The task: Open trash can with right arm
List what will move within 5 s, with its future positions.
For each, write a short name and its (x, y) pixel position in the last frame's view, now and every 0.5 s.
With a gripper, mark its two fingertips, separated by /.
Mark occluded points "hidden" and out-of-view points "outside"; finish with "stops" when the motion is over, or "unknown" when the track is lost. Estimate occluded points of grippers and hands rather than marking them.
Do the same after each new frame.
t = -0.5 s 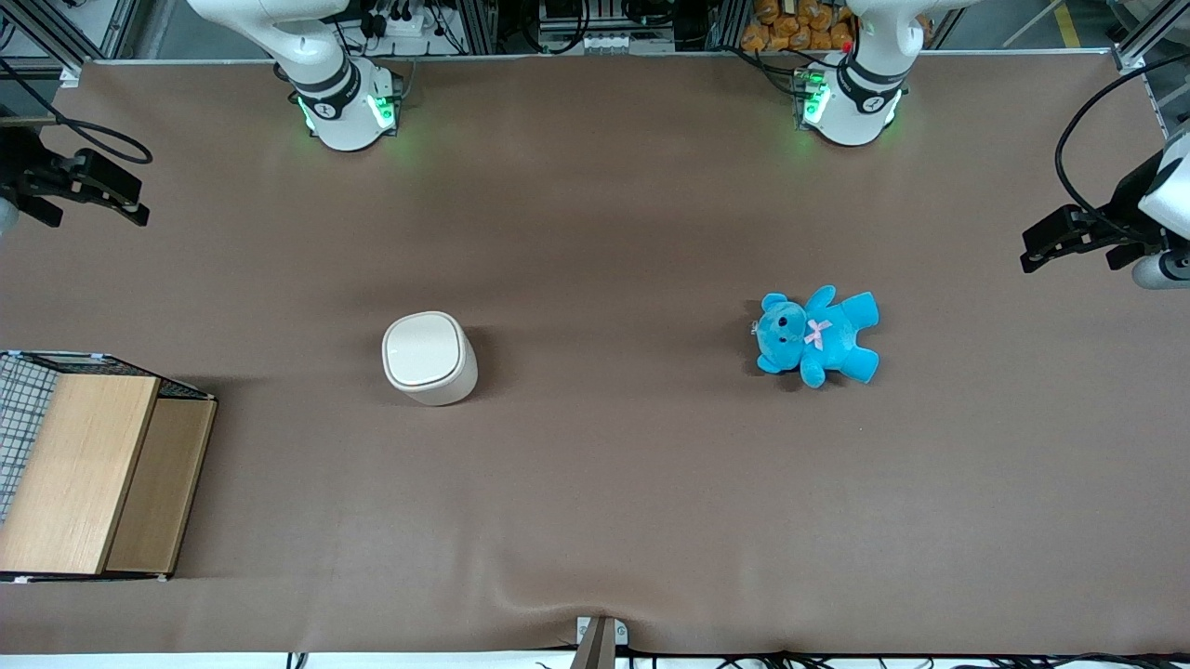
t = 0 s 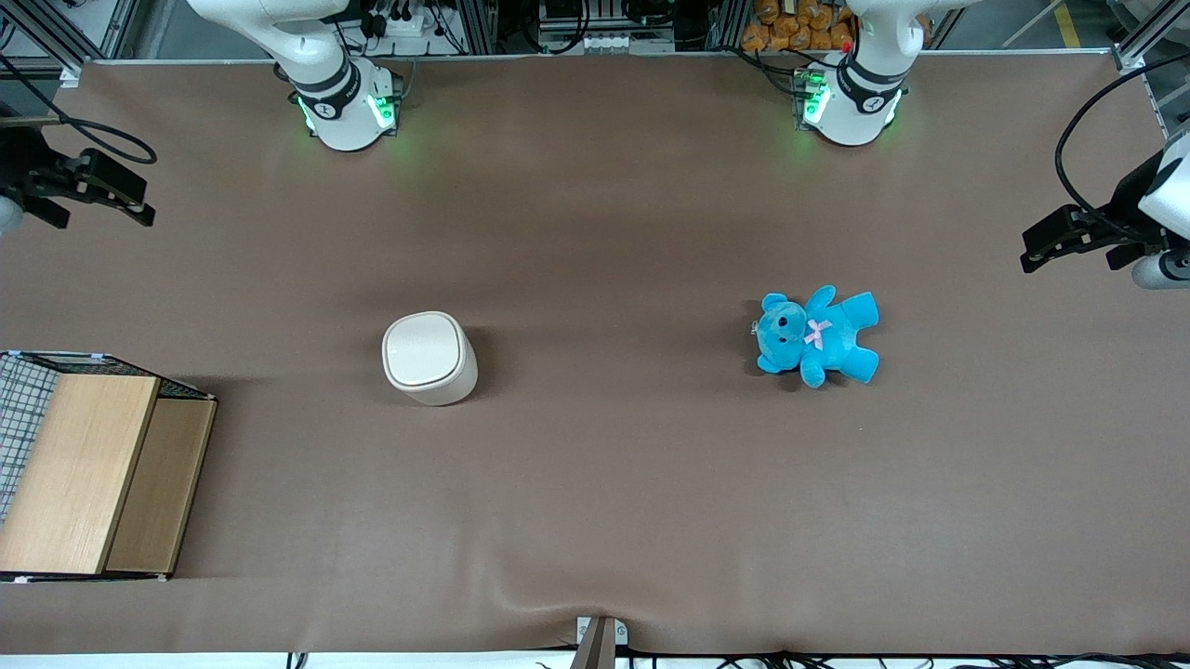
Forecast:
gripper: (78, 224)/(155, 221) (177, 280)/(242, 270) (316, 343)/(327, 342) (368, 365)/(368, 365) (384, 360)/(385, 360) (391, 360)/(391, 360) (392, 360)/(394, 360) (333, 339)/(381, 334) (223, 311)/(296, 307) (103, 298)/(184, 295) (66, 289)/(150, 289)

